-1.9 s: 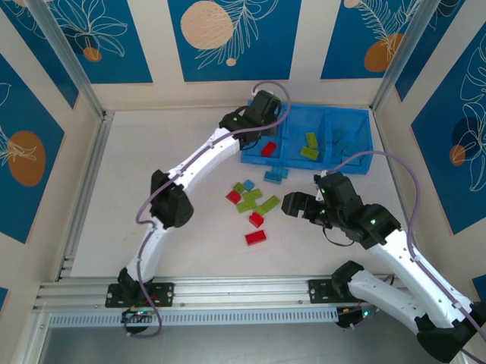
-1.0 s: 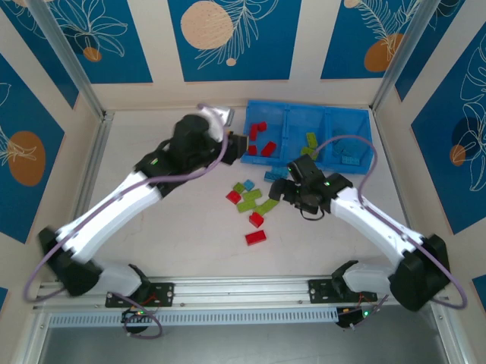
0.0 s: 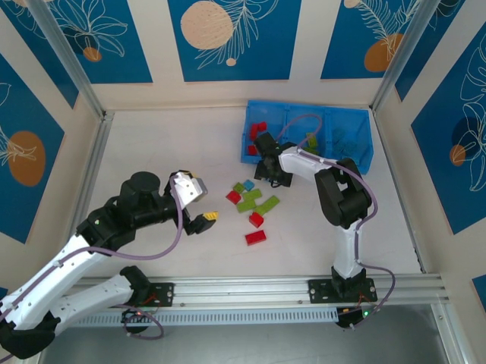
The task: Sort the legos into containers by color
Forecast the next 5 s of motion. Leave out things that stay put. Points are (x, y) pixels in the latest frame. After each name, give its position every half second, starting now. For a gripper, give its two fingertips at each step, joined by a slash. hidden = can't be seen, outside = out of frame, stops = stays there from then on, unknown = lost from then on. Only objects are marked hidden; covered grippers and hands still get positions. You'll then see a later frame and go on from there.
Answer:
long blue lego brick: (273, 177) hidden hidden hidden hidden (339, 158) stops
long green lego brick: (270, 203) (270, 203) (270, 203) (270, 203) (270, 203) (270, 203) (270, 203) hidden hidden hidden (302, 139)
robot's right gripper: (264, 176)/(283, 181) (275, 179)/(290, 183) (302, 136)/(315, 143) (306, 128)/(319, 135) (343, 138)/(357, 150) (332, 131)/(352, 145) (260, 177)/(284, 178) (264, 203)/(287, 207) (270, 206)/(279, 208) (288, 175)/(295, 178) (299, 118)/(315, 124)

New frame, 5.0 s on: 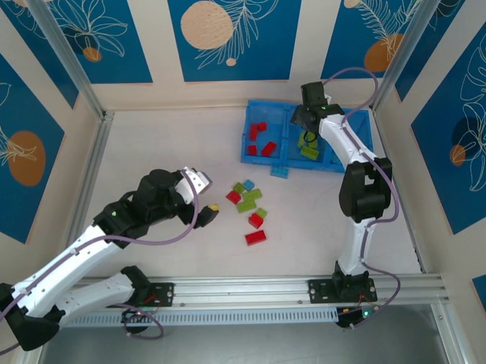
small red lego brick: (256, 221) (256, 221) (256, 221) hidden hidden hidden hidden (270, 146) (270, 147) hidden hidden
robot's left gripper: (194, 181)/(215, 205) (191, 179)/(214, 200) (212, 207)/(235, 214) (244, 216)/(268, 227) (249, 214)/(262, 221) (252, 212)/(260, 217) (254, 142)/(264, 145) (263, 126)/(275, 132) (236, 137)/(253, 145) (187, 172)/(211, 193) (192, 181)/(211, 206)
robot's right gripper: (299, 118)/(315, 125) (269, 160)/(291, 163) (275, 213)/(297, 213) (286, 228)/(310, 228) (286, 224)/(311, 225) (286, 216)/(311, 219) (288, 206)/(313, 211) (289, 191)/(315, 199) (272, 184)/(298, 190) (264, 172)/(289, 175) (269, 170)/(284, 173)

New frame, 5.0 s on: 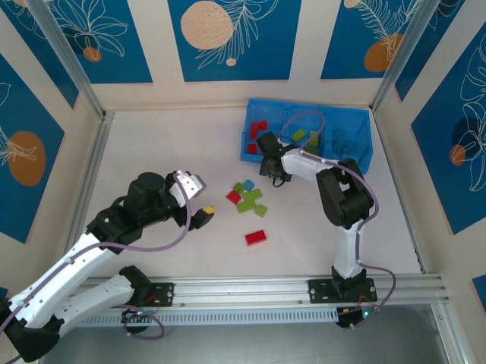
long blue lego brick: hidden hidden (313, 192) hidden hidden (308, 186) (306, 189) hidden hidden (339, 146) (339, 146)
robot's left gripper: (192, 181)/(211, 206) (193, 181)/(212, 208) (194, 182)/(212, 208) (194, 182)/(213, 208) (194, 182)/(213, 208) (194, 182)/(212, 208) (194, 182)/(212, 207) (194, 182)/(212, 207) (191, 180)/(210, 206) (191, 177)/(216, 185) (224, 183)/(239, 189)
robot's right gripper: (269, 170)/(284, 173) (268, 187)/(283, 189) (297, 186)/(321, 197) (305, 186)/(325, 201) (300, 182)/(321, 197) (299, 178)/(317, 184) (301, 187)/(309, 188) (343, 144)/(350, 149) (341, 127)/(357, 136) (274, 166)/(293, 168) (258, 199)/(279, 199)

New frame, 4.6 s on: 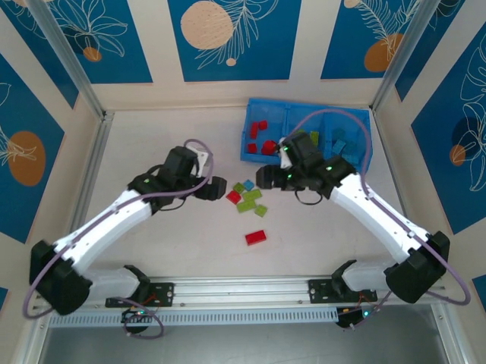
small green lego brick: (238, 187) hidden hidden hidden hidden hidden (306, 157) (311, 157) stops
robot's left gripper: (199, 179)/(222, 184) (228, 181)/(242, 188) (233, 187)/(243, 192) (236, 187)/(242, 190) (280, 145)/(286, 149) (296, 128)/(304, 134) (270, 137)/(282, 146) (182, 158)/(201, 180) (183, 177)/(205, 203) stops
robot's right gripper: (261, 179)/(281, 179) (261, 200)/(282, 200) (269, 201)/(290, 201) (269, 201)/(291, 202) (291, 191)/(312, 197) (304, 195)/(324, 203) (301, 199)/(322, 206) (250, 195)/(274, 193) (239, 187)/(260, 181) (245, 189)/(255, 186) (244, 187)/(255, 184)

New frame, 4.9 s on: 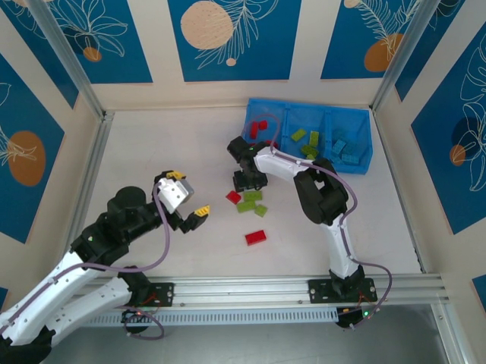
long green lego brick: (253, 196) (253, 196) (253, 196) (253, 196) (253, 196) (253, 196) (253, 196) hidden hidden (304, 121) (304, 126)
robot's left gripper: (186, 178)/(207, 205) (185, 180)/(207, 207) (185, 181)/(206, 207) (186, 182)/(207, 208) (187, 183)/(208, 210) (191, 189)/(208, 218) stops
robot's right gripper: (243, 188)/(256, 185) (247, 183)/(253, 182) (320, 146)/(326, 149) (343, 139)/(354, 149) (287, 155)/(304, 160) (242, 197)/(269, 193) (243, 198)/(267, 196) (251, 197)/(264, 196) (276, 162)/(290, 165) (297, 112)/(316, 120) (257, 162)/(283, 163)

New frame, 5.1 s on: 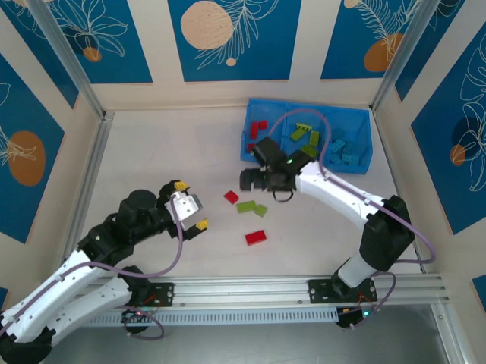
small green lego brick: (260, 210) (260, 210) (261, 210) (262, 211) hidden hidden hidden (296, 136) hidden hidden (296, 136)
long green lego brick: (246, 206) (246, 206) (246, 206) (246, 206) (246, 206) (246, 206) (246, 206) (246, 206) hidden hidden (304, 133)
robot's right gripper: (249, 182)/(275, 182) (247, 218)/(271, 213) (254, 212)/(265, 206) (262, 212)/(268, 210) (296, 148)/(304, 149) (299, 119)/(316, 123) (244, 179)/(269, 172) (237, 214)/(261, 203) (243, 209)/(256, 203) (276, 165)/(292, 166) (298, 122)/(317, 126)

